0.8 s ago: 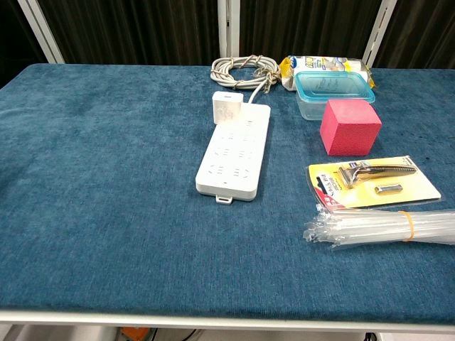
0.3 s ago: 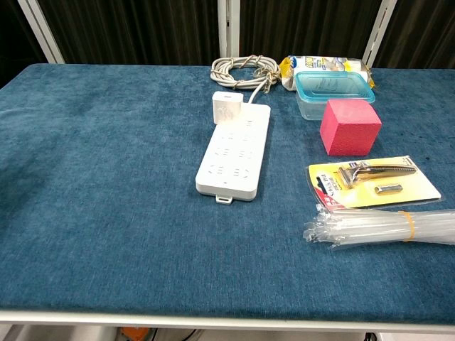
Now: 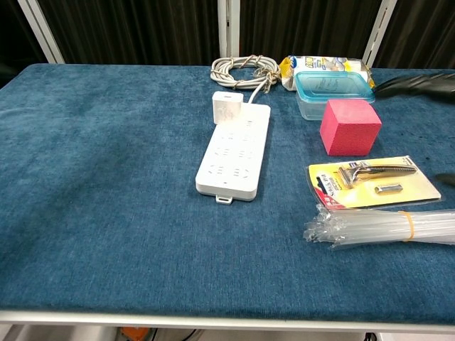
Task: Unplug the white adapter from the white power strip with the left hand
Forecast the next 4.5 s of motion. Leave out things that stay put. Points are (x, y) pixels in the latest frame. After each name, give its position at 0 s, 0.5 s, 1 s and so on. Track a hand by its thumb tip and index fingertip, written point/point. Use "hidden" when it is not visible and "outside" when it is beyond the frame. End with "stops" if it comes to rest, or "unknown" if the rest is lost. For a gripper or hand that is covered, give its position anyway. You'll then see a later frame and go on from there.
white adapter: (227, 108) (227, 108) (227, 108) (227, 108) (227, 108) (228, 107) (225, 106) (222, 98) (192, 67) (159, 90)
left robot hand: outside (191, 94)/(229, 43) (206, 110)/(235, 73) (221, 119)/(240, 90) (228, 118)/(238, 94) (231, 115)/(235, 93) (228, 111)/(230, 91) (226, 102)/(225, 83) (196, 72)/(192, 51) (161, 109)/(176, 71)
right robot hand: (435, 177)/(373, 93) (298, 201)/(243, 138) (265, 213)/(215, 156) (259, 214)/(213, 158) (255, 211)/(211, 155) (254, 210)/(210, 154) (253, 208)/(210, 152) (253, 208)/(211, 153) (259, 186)/(218, 124) (333, 115)/(290, 36)

